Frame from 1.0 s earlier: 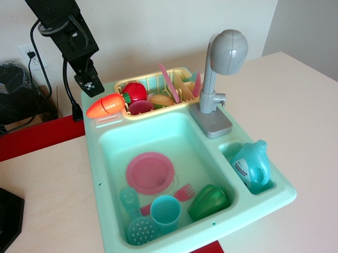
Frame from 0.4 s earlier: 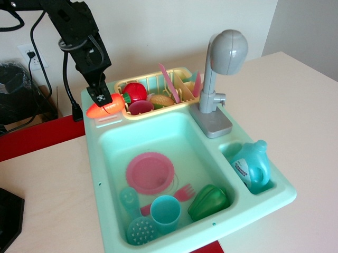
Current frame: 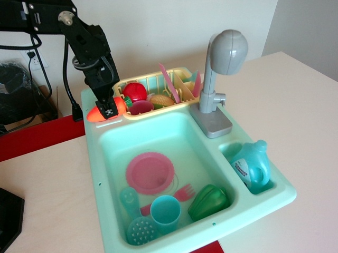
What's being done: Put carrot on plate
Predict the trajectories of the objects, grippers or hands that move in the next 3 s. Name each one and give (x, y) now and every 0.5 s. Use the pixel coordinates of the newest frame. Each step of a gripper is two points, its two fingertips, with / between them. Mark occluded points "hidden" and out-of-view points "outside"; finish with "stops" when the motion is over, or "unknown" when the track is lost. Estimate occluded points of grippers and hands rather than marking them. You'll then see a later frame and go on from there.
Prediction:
orange toy carrot: (109, 110) (108, 112) (106, 115) (123, 113) (143, 125) (144, 132) (145, 155)
black robot gripper: (111, 116)/(104, 95) (116, 124)/(107, 103) (113, 128)/(106, 109) (131, 128)/(123, 108) (151, 141)/(143, 120) (151, 146)/(144, 125) (151, 170)/(144, 149)

